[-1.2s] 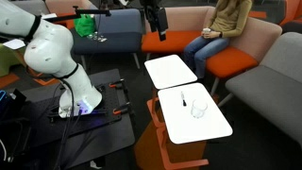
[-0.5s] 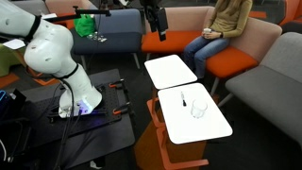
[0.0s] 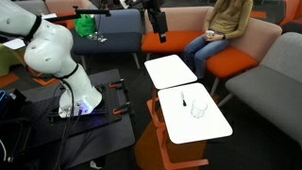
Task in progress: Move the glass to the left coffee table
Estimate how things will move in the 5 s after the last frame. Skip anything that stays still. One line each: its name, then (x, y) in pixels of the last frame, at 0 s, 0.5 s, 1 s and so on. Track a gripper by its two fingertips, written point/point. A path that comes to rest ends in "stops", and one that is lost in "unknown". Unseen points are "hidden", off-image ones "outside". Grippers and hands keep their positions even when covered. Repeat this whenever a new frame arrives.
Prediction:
clear drinking glass: (199, 109) (199, 109) (199, 109) (199, 109) (199, 109) (199, 109) (199, 109) (199, 107) (199, 104) (197, 98) (190, 84)
gripper: (164, 41)/(157, 33) (188, 52)/(182, 43) (199, 76)/(193, 64) (202, 89)/(197, 77) (199, 96)/(196, 84) (200, 100)/(196, 88) (199, 104)/(197, 94) (197, 104)/(196, 100) (198, 102)/(198, 101) (197, 94)/(196, 94) (189, 79)/(188, 79)

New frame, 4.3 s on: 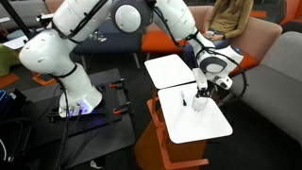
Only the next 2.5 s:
clear drinking glass: (200, 102) (192, 89) (185, 76) (180, 72) (178, 71) (178, 71)
gripper: (197, 98)/(197, 97) (193, 84)/(192, 83) (181, 75)/(181, 74) (176, 70)/(176, 70) (174, 70)/(173, 69) (177, 68)/(171, 66)

